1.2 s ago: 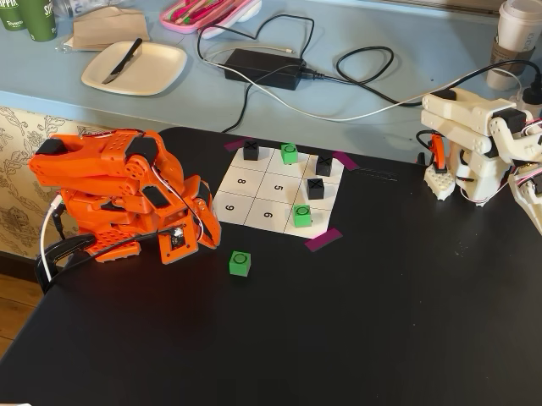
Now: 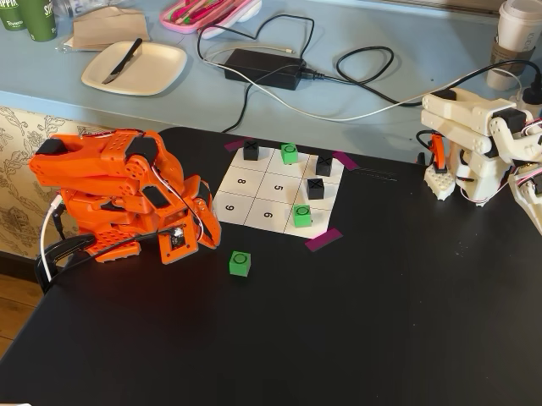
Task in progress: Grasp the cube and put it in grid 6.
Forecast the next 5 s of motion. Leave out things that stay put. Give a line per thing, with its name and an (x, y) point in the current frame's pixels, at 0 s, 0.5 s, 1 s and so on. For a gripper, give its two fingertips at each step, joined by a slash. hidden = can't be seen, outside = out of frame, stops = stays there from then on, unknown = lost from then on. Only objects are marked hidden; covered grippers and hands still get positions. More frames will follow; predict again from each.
orange gripper: (218, 244)/(213, 248) (218, 244)/(214, 247) (218, 244)/(214, 247) (226, 226)/(222, 229) (236, 203)/(232, 208) (242, 204)/(233, 207) (244, 220)/(228, 221) (247, 242)/(221, 241) (253, 250)/(220, 249) (251, 256)/(217, 256) (251, 256)/(216, 256)

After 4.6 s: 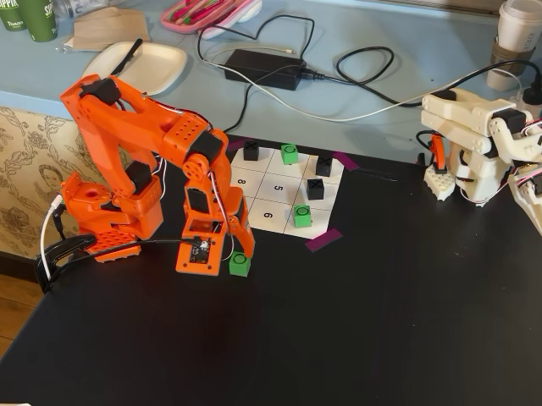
green cube with circle mark: (240, 264) (240, 264) (240, 264) (231, 263) (237, 247) hidden hidden hidden hidden (270, 215) (270, 215)
orange gripper: (250, 258)/(217, 257) (252, 255)/(216, 255) (255, 261)/(217, 260) (244, 268)/(217, 266) (249, 254)/(227, 255) (275, 207)/(258, 215) (284, 187)/(269, 198) (279, 189)/(263, 200) (273, 194)/(255, 206) (266, 200)/(246, 211) (247, 221)/(233, 230)

